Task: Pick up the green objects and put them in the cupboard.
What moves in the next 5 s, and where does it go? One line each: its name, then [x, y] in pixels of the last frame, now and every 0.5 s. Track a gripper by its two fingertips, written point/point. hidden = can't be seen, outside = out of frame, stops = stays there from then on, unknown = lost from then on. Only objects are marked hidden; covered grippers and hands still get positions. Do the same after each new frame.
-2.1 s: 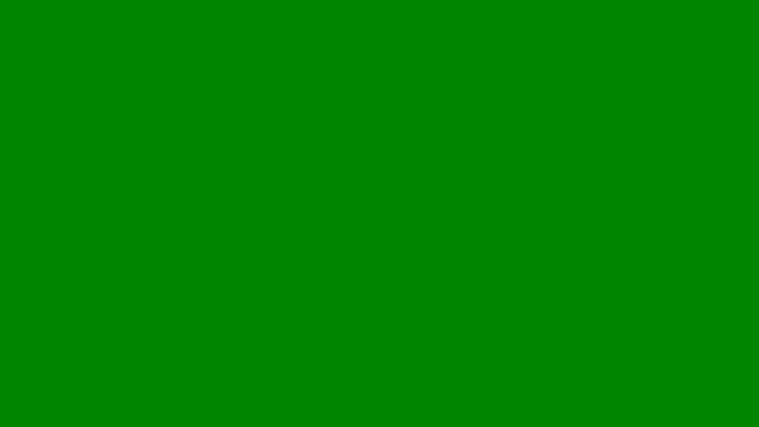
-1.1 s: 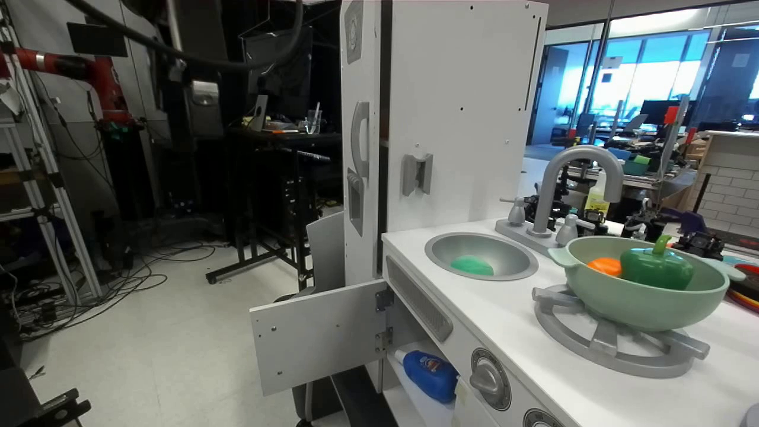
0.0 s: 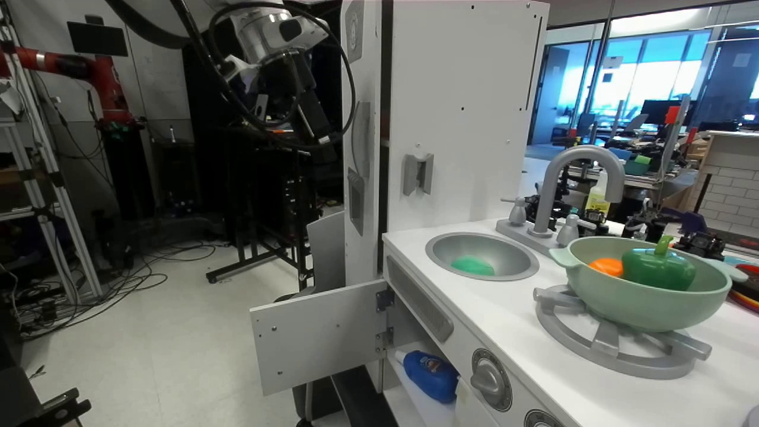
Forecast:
white cupboard door: [359, 128] [362, 128] [364, 128] [367, 128] [369, 127] [367, 127] [357, 128] [331, 130] [307, 127] [283, 121] [288, 116]
gripper: [332, 161]/[322, 163] [354, 153]/[339, 157] [359, 149]/[341, 157] [375, 141]/[353, 155] [390, 138]/[370, 152] [390, 139]/[376, 148] [372, 140]/[360, 149] [326, 140]/[320, 147] [256, 128]/[249, 135] [206, 102]/[190, 112] [245, 69]/[208, 82]

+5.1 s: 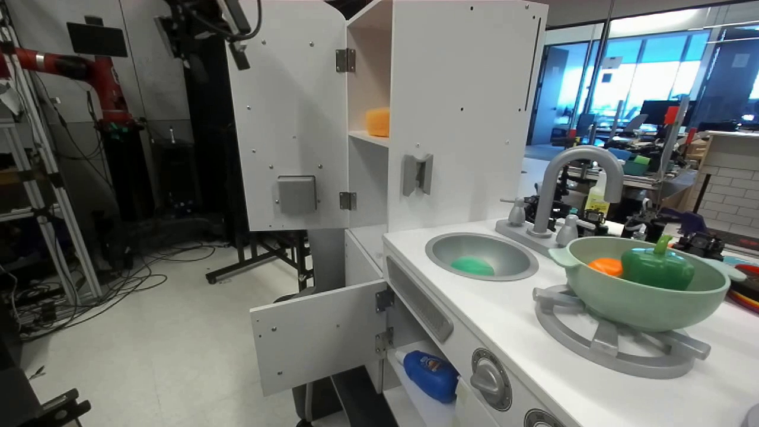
green sponge: [472, 267] [472, 267] [471, 267] [471, 267] [471, 267] [471, 267] [471, 267] [471, 267] [465, 258] [453, 243] [440, 214]
gripper: [258, 64]/[219, 78] [376, 59]/[314, 81] [438, 152]/[362, 167] [476, 251]/[405, 250] [481, 284]/[425, 271] [477, 270]/[431, 257] [481, 268]/[436, 257] [502, 284]/[454, 272] [499, 282]/[460, 272] [478, 280]/[463, 276] [449, 219]/[437, 217]

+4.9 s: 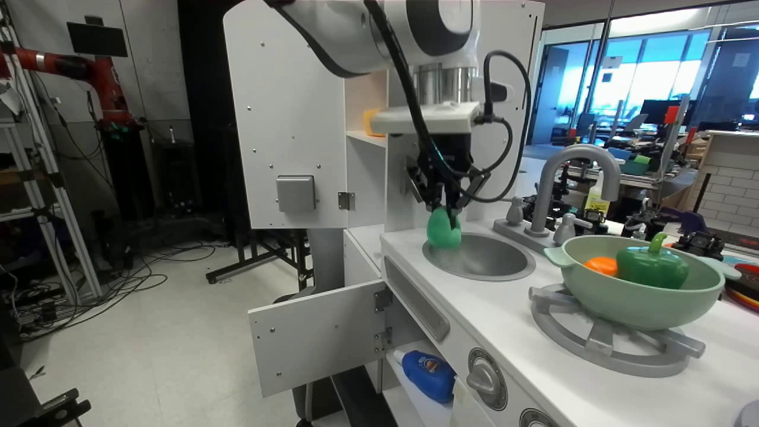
green sponge: [444, 229] [414, 118] [296, 95] [174, 109] [188, 176] [238, 224] [295, 222] [339, 224] [369, 222] [377, 231] [381, 231]
gripper: [450, 230]/[439, 228] [425, 129]/[412, 129] [312, 52]/[296, 50] [179, 118]/[164, 116] [181, 190]/[168, 192] [247, 223]/[238, 228] [307, 217]/[301, 222] [342, 220]/[337, 225] [374, 217]/[370, 222] [382, 217]/[368, 235] [398, 198]/[380, 226]

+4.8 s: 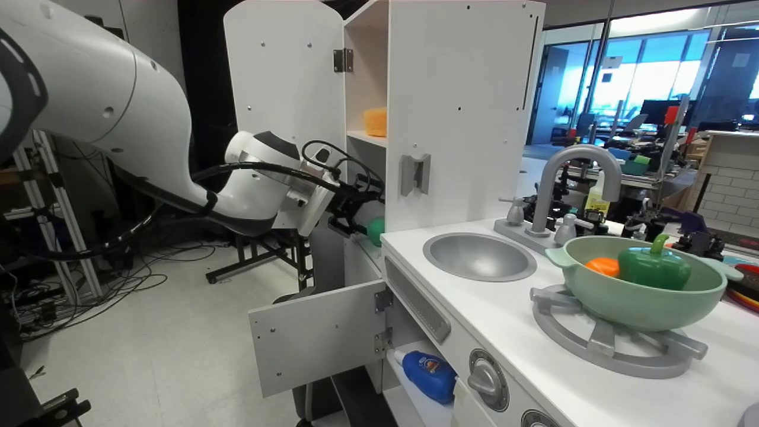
gripper: [390, 205]/[371, 232] [399, 194]/[381, 222] [372, 205]/[349, 230] [359, 184]/[330, 205] [357, 159]/[317, 170] [337, 81]/[284, 80] [289, 2]/outside outside outside outside outside

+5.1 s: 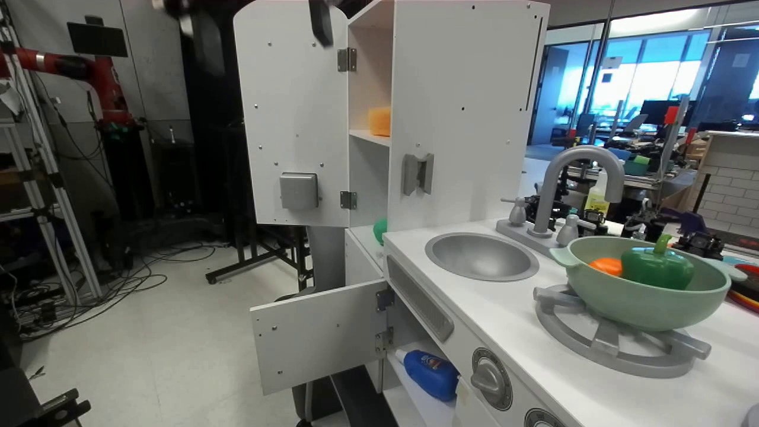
gripper: [325, 42]/[221, 71] [385, 203]/[321, 208] [428, 225]/[377, 224] [485, 182]/[431, 188] [560, 172]/[495, 182] [624, 206]/[549, 211] [705, 205]/[612, 210] [719, 242]/[627, 236] [717, 263]/[627, 252] [715, 272]/[626, 259] [714, 271]/[625, 259]

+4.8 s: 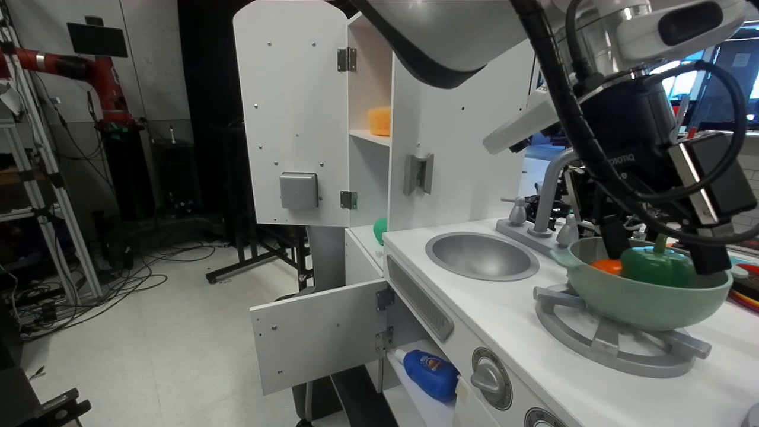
green bell pepper: [657, 269] [657, 271] [656, 268] [620, 227] [516, 167] [428, 122] [341, 88] [270, 121] [198, 155] [182, 213] [242, 255]
pale green pan: [649, 282] [651, 285] [651, 286] [650, 273] [595, 260] stops
gripper: [714, 271]/[625, 259] [707, 278]/[628, 265] [690, 278]/[641, 270] [645, 222]/[608, 220] [533, 165]/[506, 165] [437, 126]/[412, 129] [340, 62]/[311, 64] [223, 65]/[186, 63] [168, 126]/[128, 127] [199, 212]/[168, 222] [253, 250]/[233, 262]

